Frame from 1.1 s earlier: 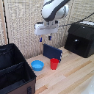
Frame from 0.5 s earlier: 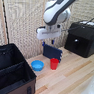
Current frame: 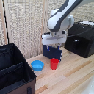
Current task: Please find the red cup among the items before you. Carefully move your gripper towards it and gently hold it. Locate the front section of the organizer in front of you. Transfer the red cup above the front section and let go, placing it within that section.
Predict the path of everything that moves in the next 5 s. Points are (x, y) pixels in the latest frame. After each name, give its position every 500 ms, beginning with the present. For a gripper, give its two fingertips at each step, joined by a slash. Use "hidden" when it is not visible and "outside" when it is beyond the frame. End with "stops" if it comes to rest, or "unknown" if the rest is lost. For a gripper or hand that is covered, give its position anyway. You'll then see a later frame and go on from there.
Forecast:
red cup: (54, 64) (54, 64) (54, 64) (55, 64) (55, 64) (56, 65) (58, 63) (57, 55) (53, 46) (45, 41) (35, 43)
gripper: (58, 48)/(50, 49) (64, 52)/(56, 53) (67, 59)/(58, 60) (66, 64)/(57, 64) (65, 65)/(58, 66) (62, 65)/(60, 65) (63, 63)/(62, 63) (62, 55)/(62, 55) (58, 47)/(58, 47) (50, 41)/(50, 41) (41, 43)/(41, 43)

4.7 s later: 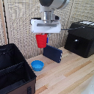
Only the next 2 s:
red cup: (42, 41) (31, 44) (21, 55) (20, 74) (19, 86)
gripper: (47, 42)/(46, 42) (38, 45)/(37, 45) (28, 55)/(28, 55) (22, 70)/(21, 70) unknown

